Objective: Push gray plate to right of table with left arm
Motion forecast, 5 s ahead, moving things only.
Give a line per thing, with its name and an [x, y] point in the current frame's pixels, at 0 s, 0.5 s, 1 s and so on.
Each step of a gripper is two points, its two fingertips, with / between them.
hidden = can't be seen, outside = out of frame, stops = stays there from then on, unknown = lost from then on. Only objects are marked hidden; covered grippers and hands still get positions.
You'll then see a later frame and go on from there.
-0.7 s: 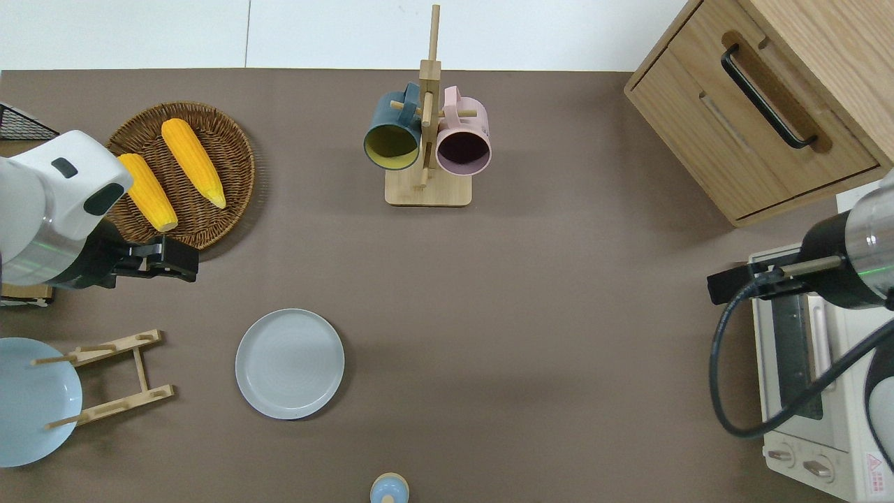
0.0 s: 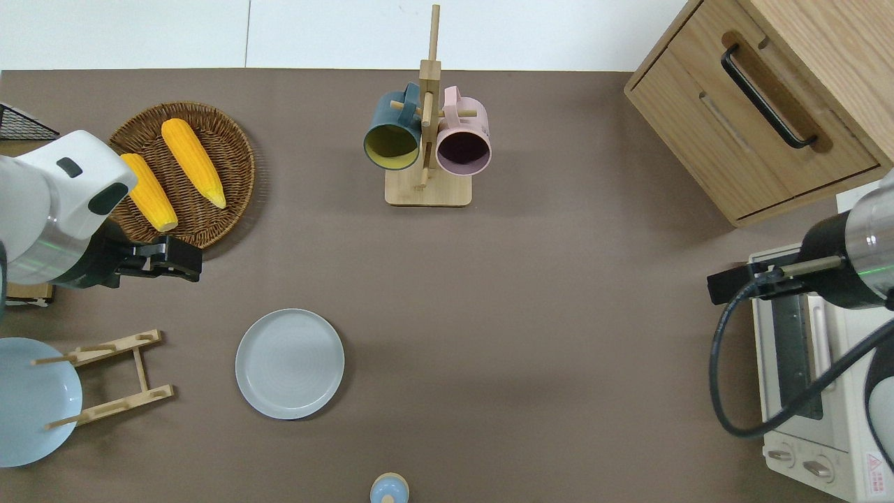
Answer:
gray plate: [289, 363] [289, 363] [289, 363] [289, 363] [291, 363] [296, 362] [299, 359] [300, 358] [318, 353] [376, 340] [438, 331]
robot's left gripper: [195, 275]/[121, 281] [197, 300]/[124, 306] [217, 351]/[152, 358] [250, 363]/[194, 369] [272, 366]/[221, 373] [266, 362]/[243, 366] [255, 362]/[251, 363] [254, 362]/[252, 363] [272, 361]/[270, 362] [335, 356]/[332, 357] [399, 355]/[396, 356]

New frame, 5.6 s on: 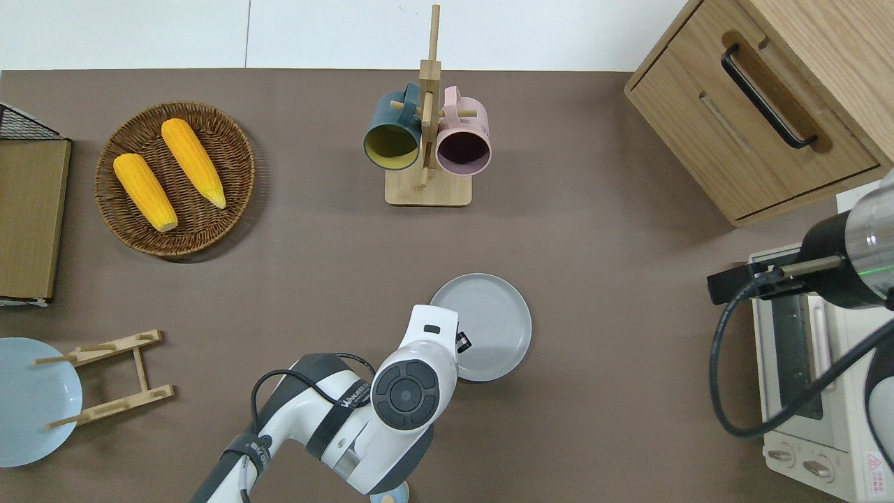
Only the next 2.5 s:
robot's left gripper: [440, 354]/[438, 356] [454, 349]/[441, 359] [469, 338]/[427, 366] [422, 335]/[370, 351] [315, 323]/[250, 331] [219, 298]/[146, 306]

